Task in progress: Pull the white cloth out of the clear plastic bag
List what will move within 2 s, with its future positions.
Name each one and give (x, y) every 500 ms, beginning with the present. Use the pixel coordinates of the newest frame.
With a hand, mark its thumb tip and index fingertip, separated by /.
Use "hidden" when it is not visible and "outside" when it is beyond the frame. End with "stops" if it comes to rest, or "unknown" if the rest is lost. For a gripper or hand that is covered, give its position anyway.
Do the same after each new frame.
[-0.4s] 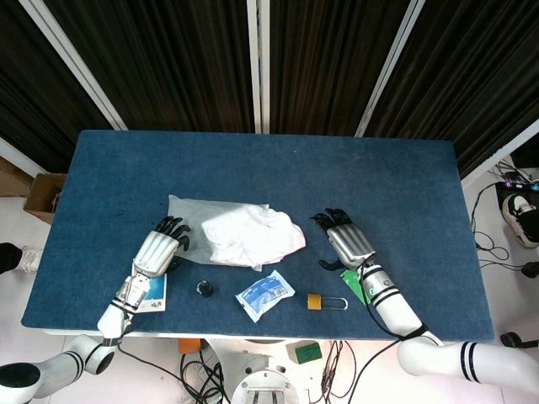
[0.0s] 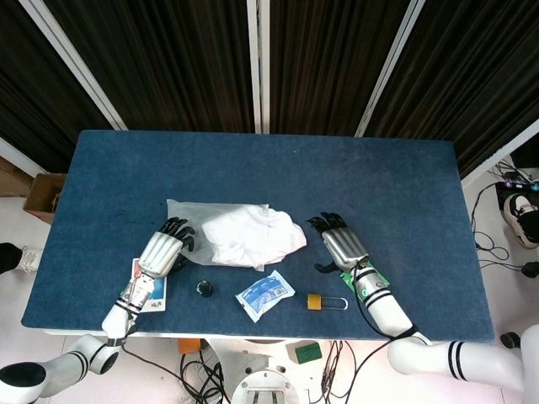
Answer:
white cloth: (252, 236) (252, 236) (250, 234) (291, 223) (322, 225)
clear plastic bag: (220, 234) (220, 234) (219, 231) (210, 222) (200, 220)
left robot hand: (185, 259)/(191, 250) (184, 260)/(190, 250) (181, 257)/(185, 247) (168, 244)/(171, 234) (158, 239)/(160, 228)
right robot hand: (315, 266)/(307, 221) (301, 259)/(291, 221) (291, 245)/(285, 222) (327, 217)/(322, 196) (365, 225)/(359, 204)

